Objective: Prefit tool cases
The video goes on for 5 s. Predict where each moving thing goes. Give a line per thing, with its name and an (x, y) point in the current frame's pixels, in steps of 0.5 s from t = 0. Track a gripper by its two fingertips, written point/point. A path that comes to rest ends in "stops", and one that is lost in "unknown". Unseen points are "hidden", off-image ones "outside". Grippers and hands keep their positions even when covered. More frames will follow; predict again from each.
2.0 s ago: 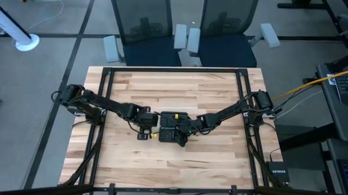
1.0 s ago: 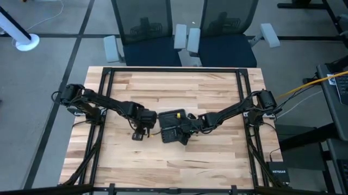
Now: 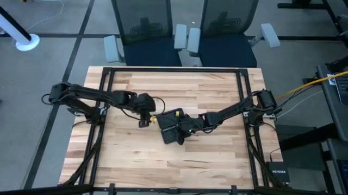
robot's left gripper: (153, 111)/(153, 115) (156, 109)/(157, 114) (156, 113)/(157, 117) (155, 113)/(156, 117) (149, 121)/(149, 126) (151, 127)/(151, 131) (158, 129)/(158, 134) (153, 129)/(154, 133) (155, 125)/(156, 129) (160, 124)/(159, 129) (162, 125)/(161, 129)
robot's right gripper: (172, 130)/(172, 130) (194, 121)/(194, 121) (191, 130)/(191, 130) (189, 133)/(189, 133) (191, 122)/(191, 122) (191, 122)/(191, 122) (189, 117)/(189, 117) (189, 115)/(189, 115) (181, 132)/(181, 132) (179, 132)/(179, 132) (179, 135)/(179, 135)

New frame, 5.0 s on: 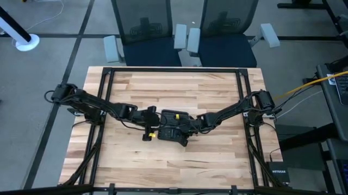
robot's left gripper: (162, 125)/(161, 129) (163, 135)/(162, 139) (163, 137)/(163, 140) (165, 135)/(164, 139) (163, 135)/(163, 138) (164, 134)/(163, 137) (164, 137)/(163, 140) (162, 137)/(161, 139) (162, 136)/(162, 136) (154, 128)/(154, 128) (145, 120)/(145, 122)

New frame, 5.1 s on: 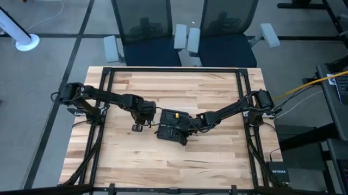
robot's left gripper: (146, 120)/(145, 122) (158, 128)/(157, 132) (162, 133)/(161, 136) (165, 133)/(164, 136) (164, 131)/(162, 134) (163, 132)/(163, 134) (162, 130)/(162, 130) (163, 130)/(163, 130) (171, 131)/(171, 131) (170, 131)/(170, 131) (171, 127)/(171, 127)

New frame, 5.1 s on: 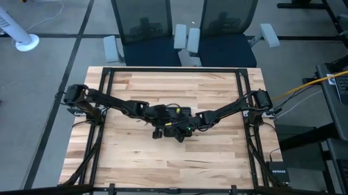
robot's left gripper: (170, 125)/(170, 126) (152, 120)/(152, 120) (151, 118)/(151, 121) (165, 118)/(164, 124) (166, 122)/(166, 127) (166, 126)/(165, 131) (166, 127)/(165, 132) (165, 127)/(164, 132) (163, 127)/(162, 132) (166, 127)/(165, 132) (167, 126)/(166, 132)
robot's right gripper: (177, 131)/(177, 131) (177, 131)/(177, 131) (177, 131)/(177, 131) (179, 129)/(179, 129) (186, 125)/(186, 125) (194, 121)/(194, 121) (197, 124)/(197, 124) (192, 131)/(192, 131) (186, 128)/(186, 128) (181, 130)/(181, 130) (183, 130)/(183, 130)

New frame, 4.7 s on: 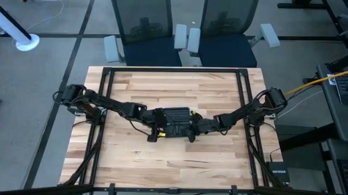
robot's left gripper: (167, 127)/(166, 132) (167, 127)/(166, 132) (169, 130)/(167, 135) (170, 130)/(169, 135) (170, 127)/(169, 132) (169, 129)/(167, 134) (169, 130)/(168, 132) (171, 129)/(171, 129) (169, 129)/(169, 129) (171, 127)/(171, 127) (173, 127)/(173, 127)
robot's right gripper: (182, 131)/(182, 131) (185, 130)/(185, 130) (186, 128)/(186, 128) (185, 128)/(185, 128) (185, 128)/(185, 128) (185, 128)/(185, 128) (185, 128)/(185, 128) (185, 127)/(185, 127) (181, 129)/(181, 129) (178, 125)/(178, 125) (175, 126)/(175, 126)

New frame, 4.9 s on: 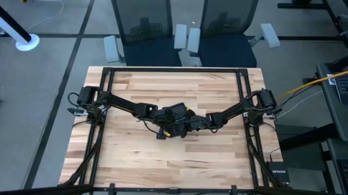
robot's left gripper: (173, 127)/(173, 127) (167, 125)/(167, 125) (149, 124)/(149, 124) (153, 121)/(152, 125) (171, 123)/(170, 129) (174, 125)/(172, 130) (171, 124)/(170, 127) (172, 126)/(171, 129) (171, 126)/(171, 126) (166, 123)/(166, 123) (153, 122)/(152, 122)
robot's right gripper: (175, 126)/(175, 126) (177, 126)/(177, 126) (177, 127)/(177, 127) (177, 128)/(177, 128) (193, 124)/(193, 124) (193, 123)/(193, 123) (193, 123)/(193, 123) (193, 123)/(193, 123) (187, 124)/(187, 124) (182, 125)/(182, 125) (182, 126)/(182, 126)

